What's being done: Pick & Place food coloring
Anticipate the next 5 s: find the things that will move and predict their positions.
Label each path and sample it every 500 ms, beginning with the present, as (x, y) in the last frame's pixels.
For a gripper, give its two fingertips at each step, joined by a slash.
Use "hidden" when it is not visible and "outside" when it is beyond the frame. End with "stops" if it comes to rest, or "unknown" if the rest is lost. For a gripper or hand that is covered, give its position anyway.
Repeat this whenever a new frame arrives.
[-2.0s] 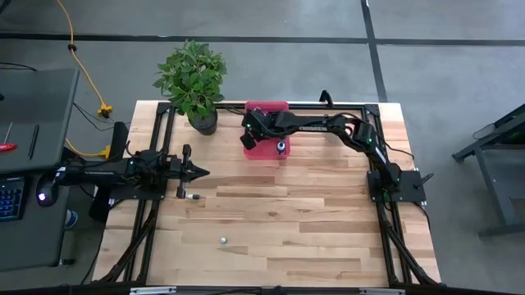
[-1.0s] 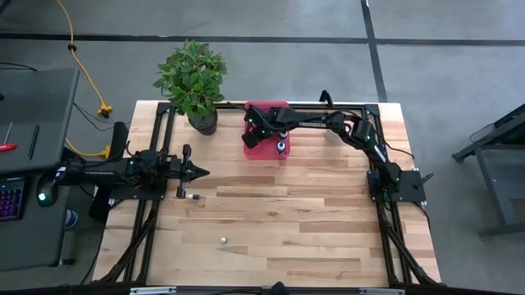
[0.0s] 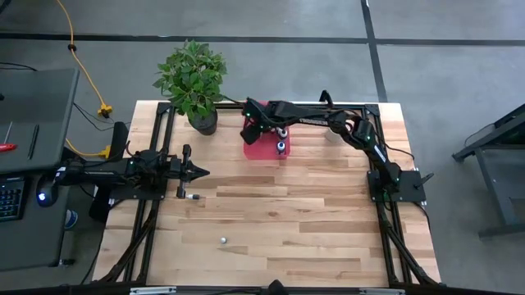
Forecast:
robot's right gripper: (253, 131)/(260, 126) (245, 126)/(252, 117) (234, 169)/(237, 158) (235, 209)/(237, 196) (235, 246)/(235, 234) (224, 247)/(225, 235) (223, 246)/(223, 234) (222, 244)/(223, 232) (222, 247)/(222, 235) (221, 245)/(222, 235) (222, 242)/(222, 238)

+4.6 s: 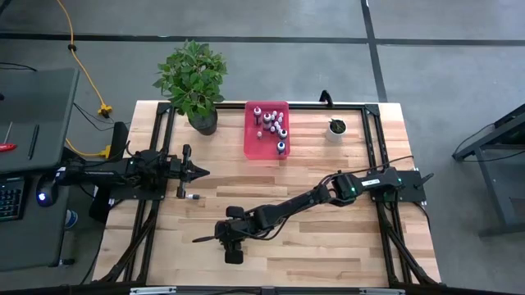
robot's right gripper: (221, 244)/(222, 236) (221, 242)/(222, 238) (217, 236)/(217, 234) (220, 219)/(221, 216) (238, 179)/(241, 177) (252, 142)/(254, 141) (255, 126)/(257, 125) stops

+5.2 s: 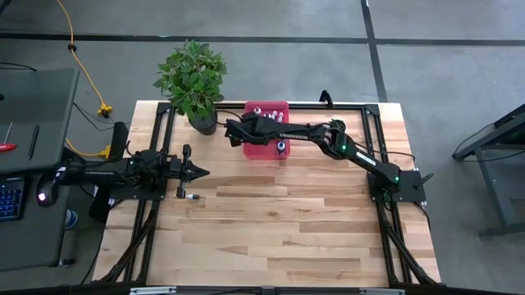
robot's right gripper: (251, 132)/(256, 131) (250, 126)/(254, 124) (260, 129)/(264, 125) (284, 130)/(289, 125) (289, 151)/(293, 147) (305, 165)/(305, 161) (323, 165)/(322, 161) (328, 167)/(327, 163) (328, 165)/(328, 160) (330, 173)/(329, 168) (329, 179)/(328, 173)

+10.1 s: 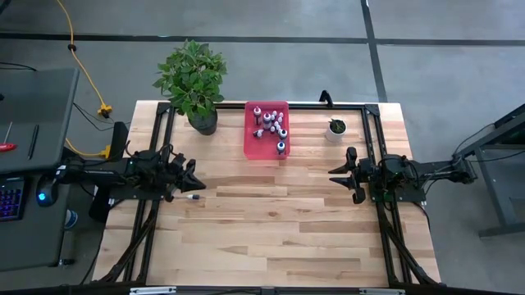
robot's left gripper: (205, 187)/(205, 188) (206, 182)/(206, 182) (206, 182)/(206, 182) (207, 178)/(207, 178) (204, 175)/(204, 175) (188, 168)/(188, 168) (179, 138)/(178, 144) (184, 139)/(185, 147) (179, 150)/(181, 159) (182, 162)/(184, 170) (182, 181)/(181, 189)

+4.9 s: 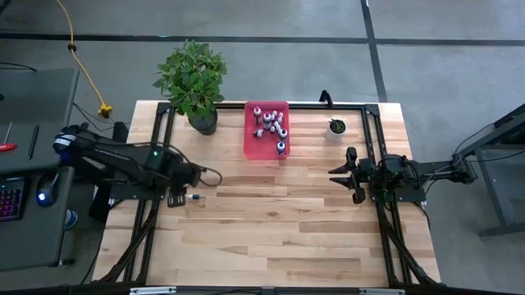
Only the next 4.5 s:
dark food coloring bottle with white cap: (193, 197) (193, 197) hidden hidden hidden hidden (199, 197) (223, 194) (253, 190) (277, 170)
robot's left gripper: (181, 178)/(181, 187) (188, 185)/(187, 193) (194, 185)/(195, 192) (187, 189)/(187, 196) (188, 188)/(188, 195) (188, 189)/(188, 195) (189, 192)/(190, 193) (208, 197)/(208, 198) (246, 195)/(246, 196) (276, 181)/(277, 181)

